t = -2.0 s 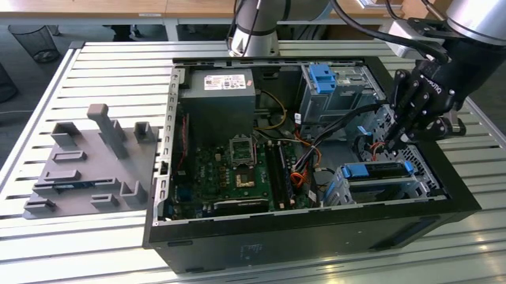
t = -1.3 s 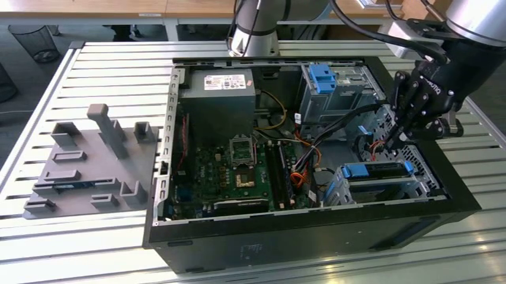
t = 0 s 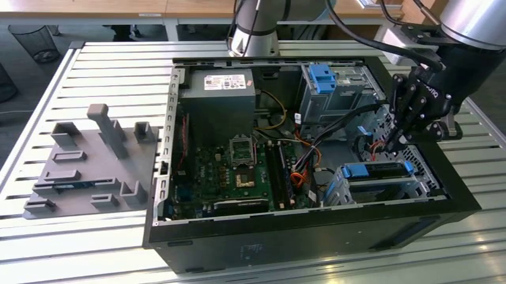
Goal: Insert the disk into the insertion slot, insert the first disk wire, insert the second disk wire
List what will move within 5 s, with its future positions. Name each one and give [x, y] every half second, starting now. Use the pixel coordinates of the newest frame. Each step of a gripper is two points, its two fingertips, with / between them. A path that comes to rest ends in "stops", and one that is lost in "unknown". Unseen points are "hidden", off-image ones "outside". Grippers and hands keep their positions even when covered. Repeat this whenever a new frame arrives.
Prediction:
black robot gripper: [382, 148]/[387, 153] [382, 150]/[387, 156] [382, 153]/[387, 159] [383, 155]/[388, 161] [383, 157]/[388, 163] stops

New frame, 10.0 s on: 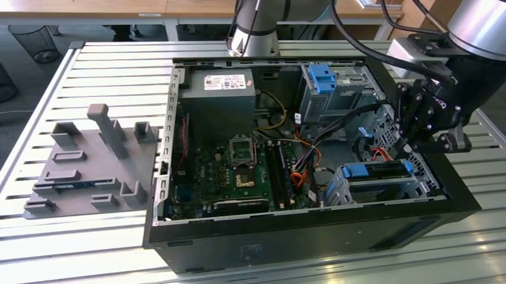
black robot gripper: [389, 153]/[394, 159] [388, 153]/[392, 159] [386, 153]/[391, 159] [385, 153]/[390, 159] [384, 153]/[389, 159] [381, 153]/[386, 159] [379, 154]/[384, 159] [378, 154]/[383, 159] [376, 154]/[381, 159] [375, 153]/[380, 159] [373, 151]/[378, 157]

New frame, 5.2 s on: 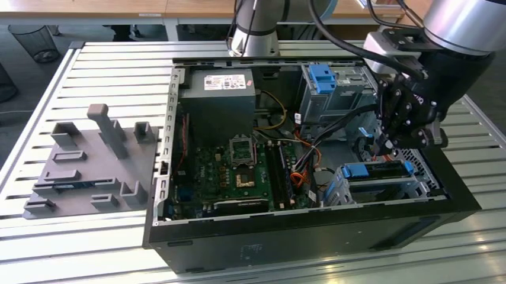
black robot gripper: [372, 151]/[377, 156] [371, 146]/[376, 151] [368, 144]/[373, 149] [365, 141]/[370, 147] [363, 138]/[368, 144] [361, 136]/[366, 142] stops

